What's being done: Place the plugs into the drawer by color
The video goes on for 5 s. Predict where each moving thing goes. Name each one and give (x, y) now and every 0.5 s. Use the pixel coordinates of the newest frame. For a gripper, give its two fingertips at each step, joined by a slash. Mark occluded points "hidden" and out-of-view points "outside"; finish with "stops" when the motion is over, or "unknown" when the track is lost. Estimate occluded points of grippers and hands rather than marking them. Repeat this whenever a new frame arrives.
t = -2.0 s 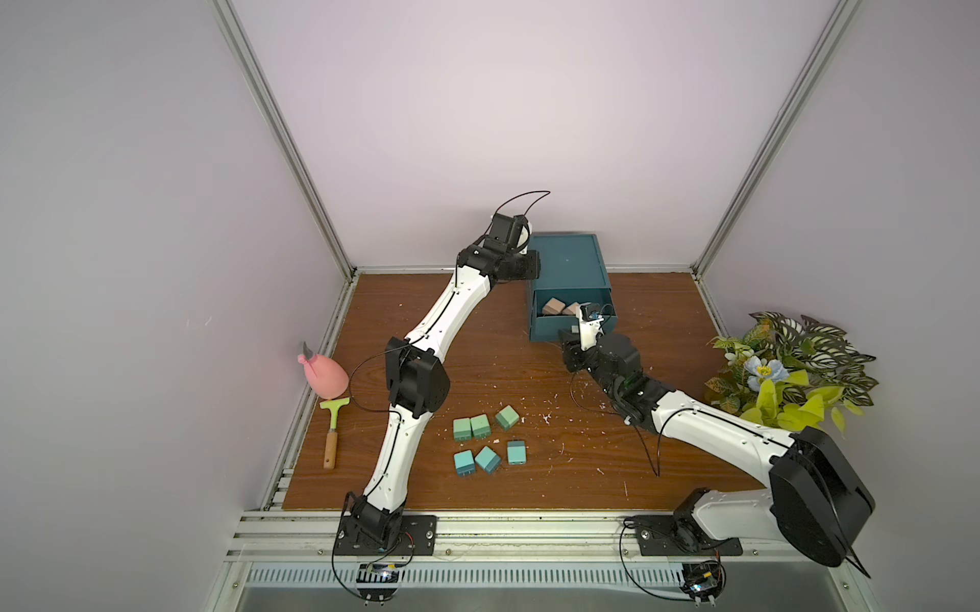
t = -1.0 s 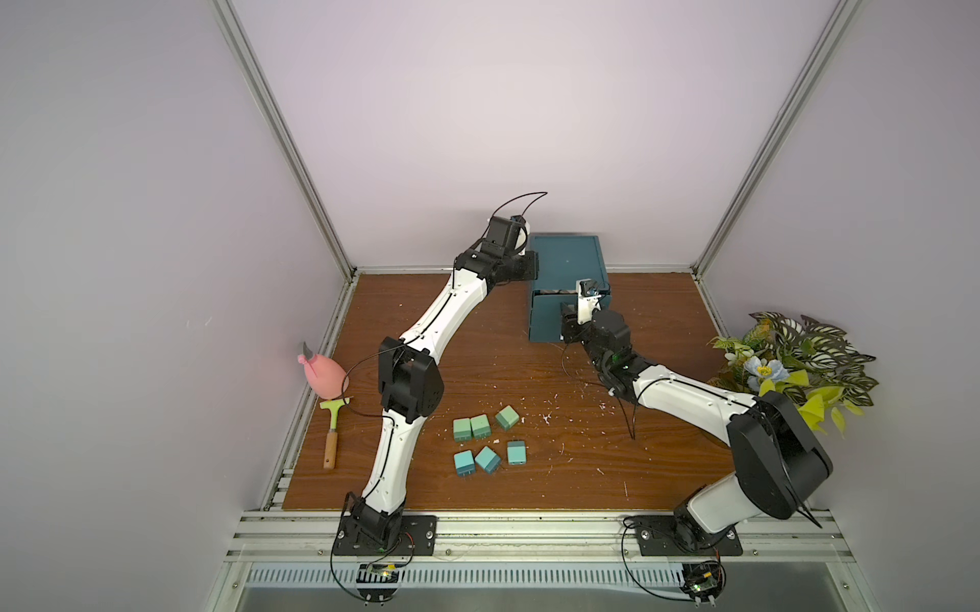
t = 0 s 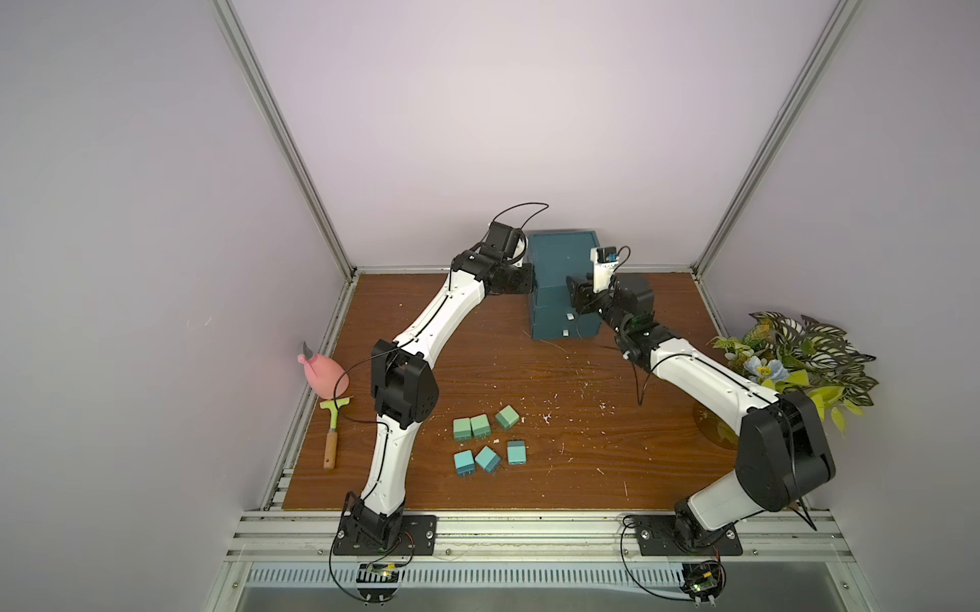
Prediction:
robot's left gripper: (529, 283)/(535, 282) (531, 259)/(545, 258) (536, 274)/(549, 273) (529, 278)/(543, 277) stops
robot's right gripper: (570, 276)/(589, 273) (590, 237)/(611, 240) (582, 251)/(597, 254) (566, 241)/(580, 243) (571, 236)/(588, 237) (593, 313)/(603, 320) (575, 315)/(579, 323) (568, 312)/(569, 320) (566, 310)/(567, 316) (567, 314)/(568, 315) (578, 336)/(578, 336)

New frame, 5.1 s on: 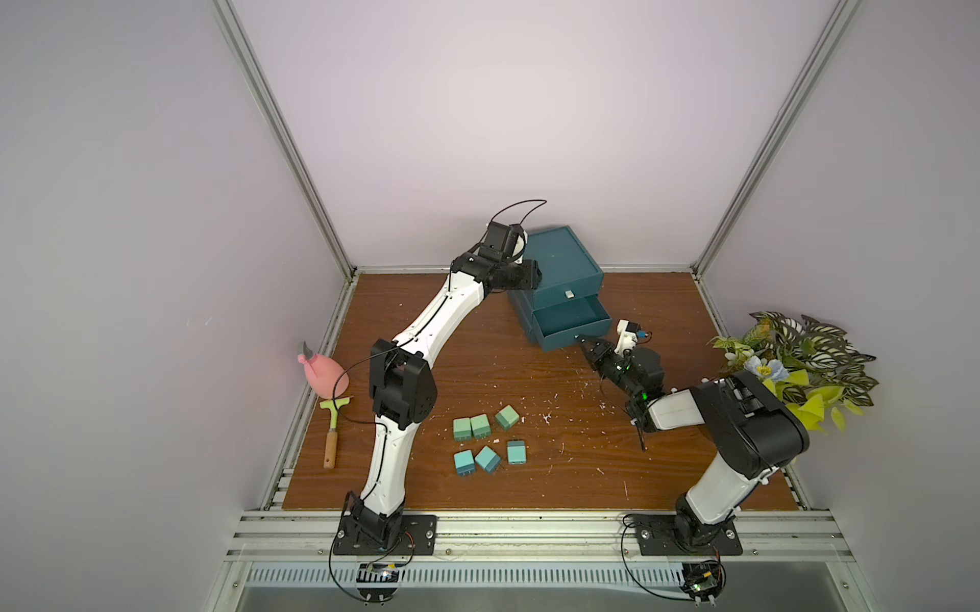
robot's right gripper: (579, 338)/(579, 339) (581, 346)/(582, 346) (582, 347)/(583, 347) (575, 354)/(581, 357) (536, 396)/(548, 387) (502, 409)/(517, 396) (497, 418)/(513, 404) (496, 420)/(512, 407) (507, 415)/(524, 400) stops

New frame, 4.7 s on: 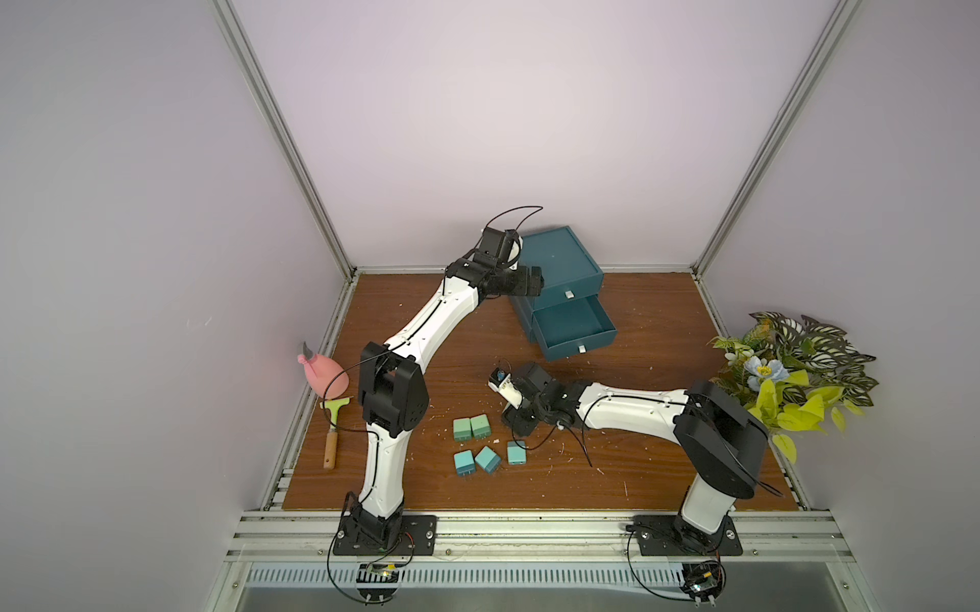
green plug: (510, 415) (511, 413) (511, 410) (543, 357) (561, 328) (558, 333) (555, 338) (554, 341) hidden (554, 341) (554, 341)
robot's right gripper: (503, 419)/(517, 402) (506, 420)/(517, 406) (506, 417)/(517, 404) (525, 364)/(541, 356) (552, 323)/(569, 320) (549, 331)/(565, 328) (549, 332)/(566, 328) (548, 325)/(568, 321) (512, 369)/(529, 356) (484, 425)/(499, 404) (474, 434)/(491, 411)

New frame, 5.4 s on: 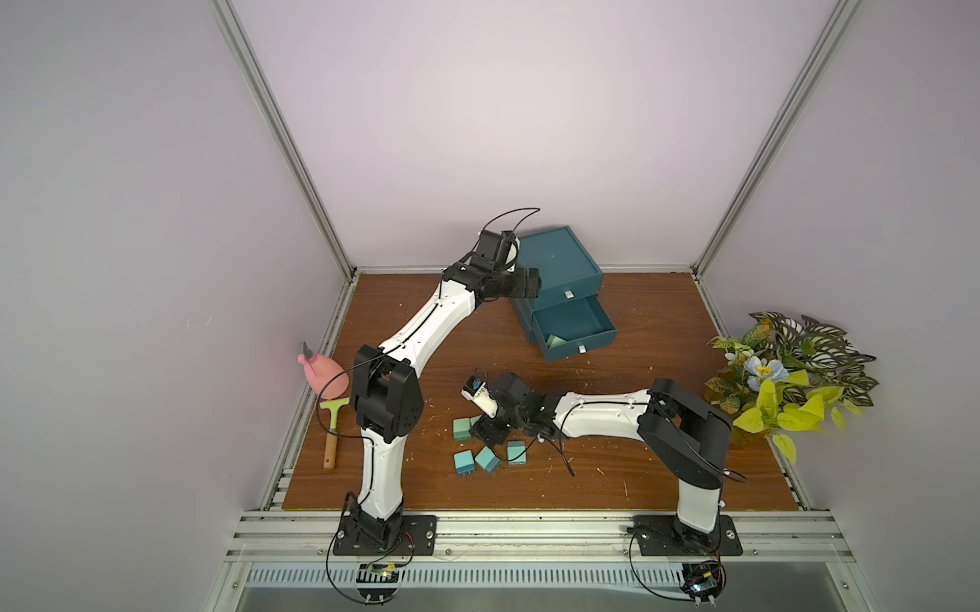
green plug: (479, 425) (479, 423) (479, 421) (479, 421) (480, 422) (485, 411) (489, 400) (508, 376) (556, 328) (564, 319) (565, 322)
robot's left gripper: (507, 283)/(540, 282) (507, 283)/(539, 282) (507, 284)/(539, 282) (507, 284)/(540, 282) (507, 284)/(540, 282) (507, 284)/(540, 282) (507, 284)/(540, 282) (507, 282)/(540, 281) (512, 261)/(545, 259) (515, 270)/(547, 269) (515, 271)/(547, 269)
robot's right gripper: (470, 431)/(487, 408) (474, 428)/(490, 408) (476, 425)/(493, 405) (476, 428)/(493, 408) (474, 433)/(491, 413) (475, 430)/(489, 414) (478, 422)/(490, 410) (501, 378)/(514, 369) (552, 329)/(567, 324) (557, 320)/(572, 317) (558, 320)/(573, 318)

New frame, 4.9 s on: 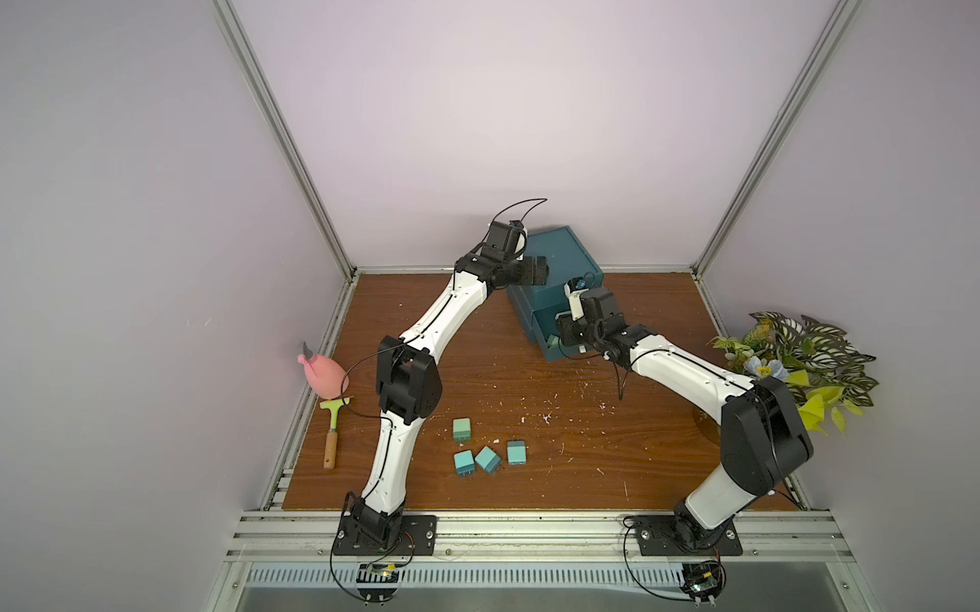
green plug: (461, 428) (461, 428) (461, 428) (461, 428) (461, 428) (461, 428) (461, 428) (462, 425) (463, 421) (465, 418) (477, 402)
robot's right gripper: (558, 321)/(573, 318) (557, 323)/(573, 321) (556, 324)/(576, 320) (517, 358)/(534, 347) (466, 419)/(479, 400) (448, 432)/(462, 409) (452, 433)/(466, 409) (459, 430)/(475, 407) (462, 425)/(477, 405) (465, 421)/(476, 407) (466, 417)/(477, 403)

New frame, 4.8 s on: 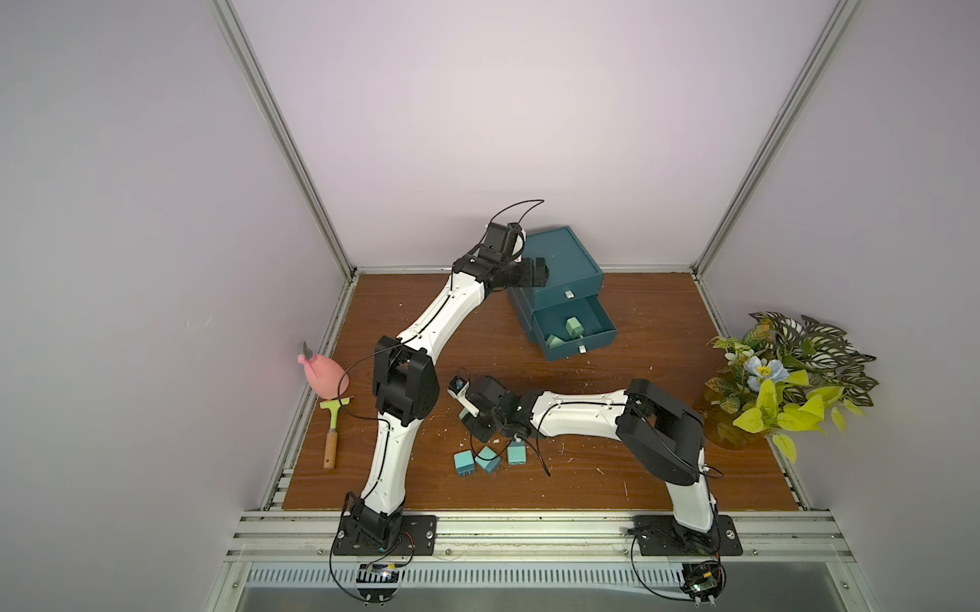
green plug: (467, 416) (491, 381) (548, 339) (591, 312) (592, 313) (589, 319) (588, 320) (589, 321) (590, 321) (589, 319) (584, 313)
robot's right gripper: (465, 421)/(476, 407) (480, 392)/(492, 380) (550, 332)/(566, 325) (593, 311)/(610, 306) (587, 311)/(603, 307) (586, 313)/(602, 308) (585, 313)/(605, 307) (588, 343)/(609, 338) (575, 360)/(596, 354) (568, 350)/(589, 345) (563, 341)/(584, 336)

